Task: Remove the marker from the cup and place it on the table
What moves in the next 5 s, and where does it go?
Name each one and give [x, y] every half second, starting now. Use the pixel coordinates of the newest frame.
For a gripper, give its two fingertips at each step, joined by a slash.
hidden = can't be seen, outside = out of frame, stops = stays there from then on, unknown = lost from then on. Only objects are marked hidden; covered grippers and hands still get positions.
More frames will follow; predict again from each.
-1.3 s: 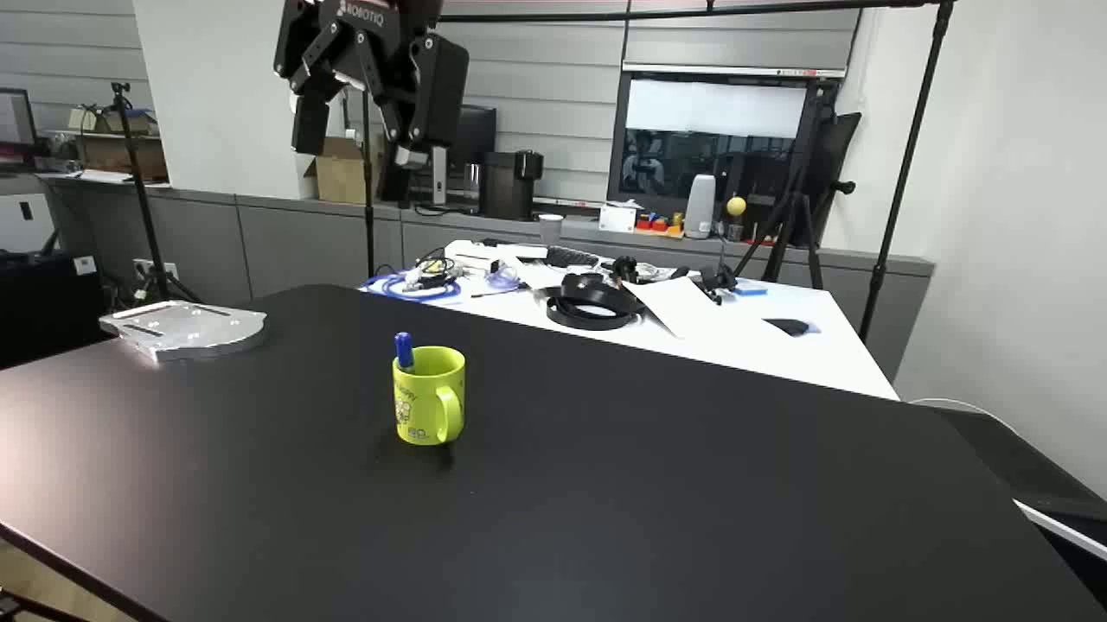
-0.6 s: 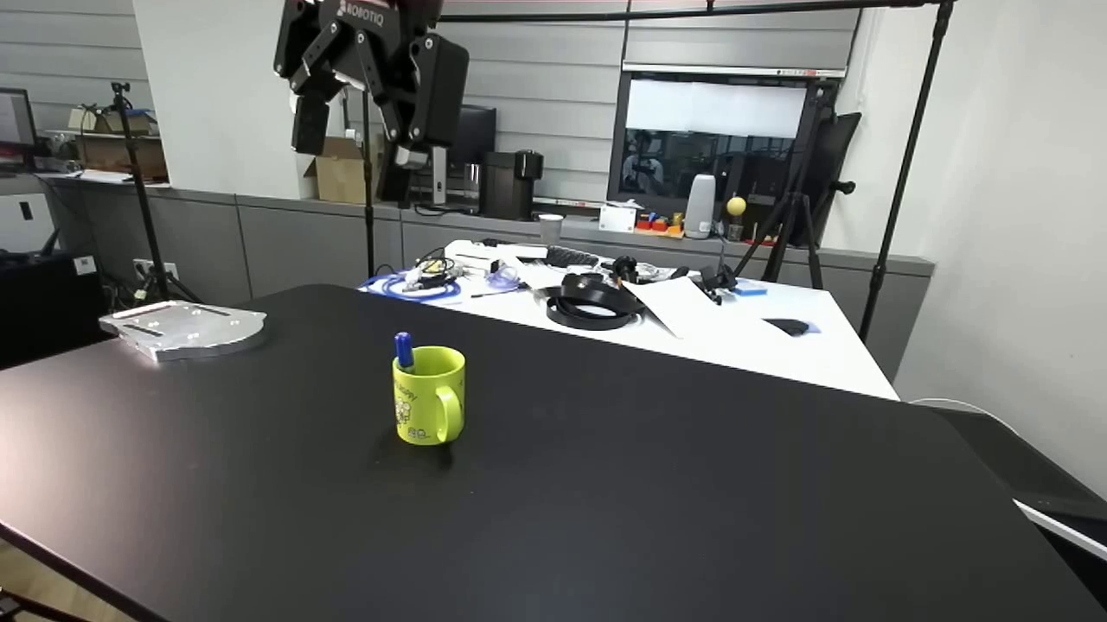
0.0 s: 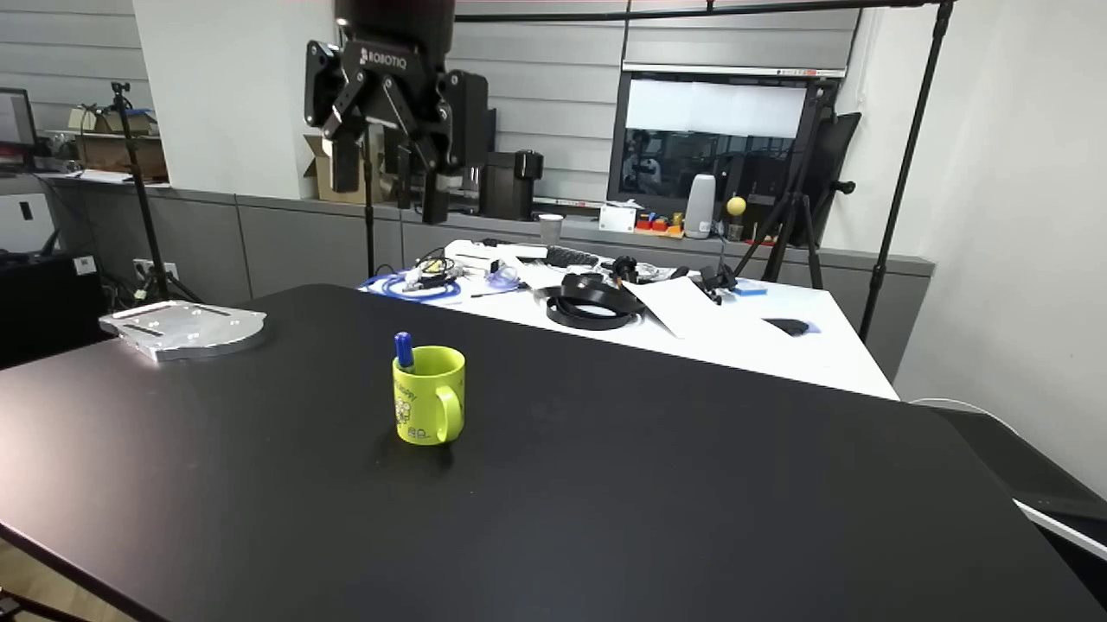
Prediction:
gripper: [434, 221]/[352, 193] [451, 266]/[373, 255] [453, 280]/[379, 273] [445, 296]/[370, 295] [456, 325]/[384, 330] [434, 347]/[375, 349] [418, 347]/[395, 347] [419, 335]/[415, 335] [430, 337]/[389, 336] [451, 330]/[380, 328] [472, 333]/[401, 331]

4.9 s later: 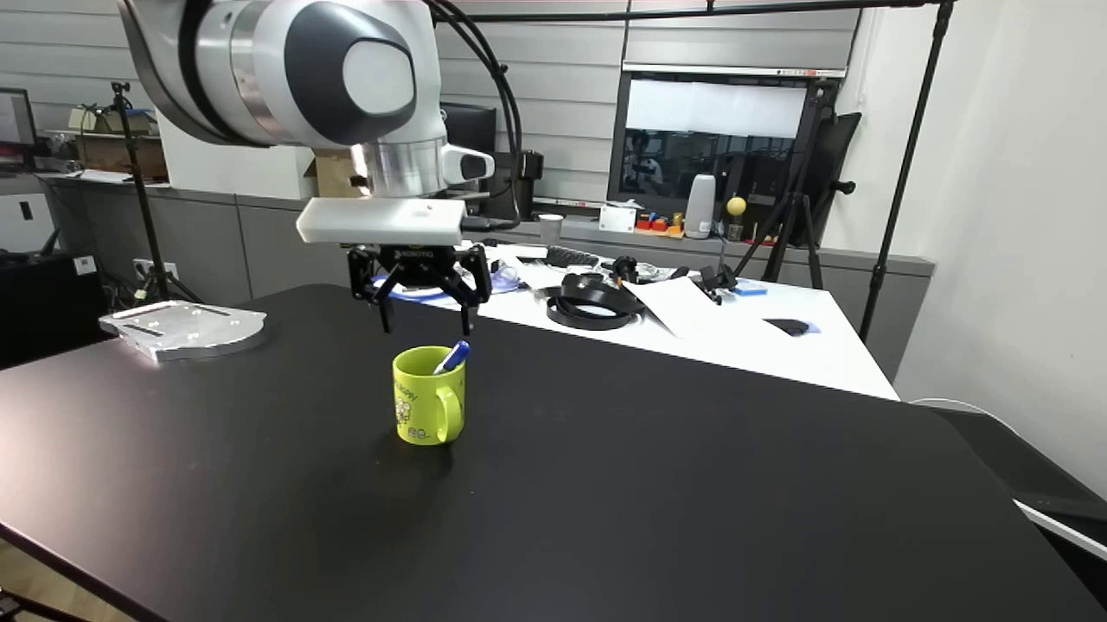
blue-capped marker: [432, 382] [432, 382] [432, 382] [437, 382] [450, 376] [463, 348] [481, 294] [493, 325] [505, 356] [514, 383] [523, 410]
lime green mug: [429, 396] [429, 396] [429, 396] [432, 397] [440, 398] [447, 397] stops
gripper: [467, 330]/[396, 328] [481, 343]/[412, 340] [488, 350]/[424, 347] [473, 359]/[443, 358] [466, 345]/[452, 345] [471, 320]/[457, 320] [487, 260]/[472, 261] [505, 258]/[490, 259] [520, 317]/[504, 317] [541, 353]/[526, 352] [547, 374]/[533, 372]

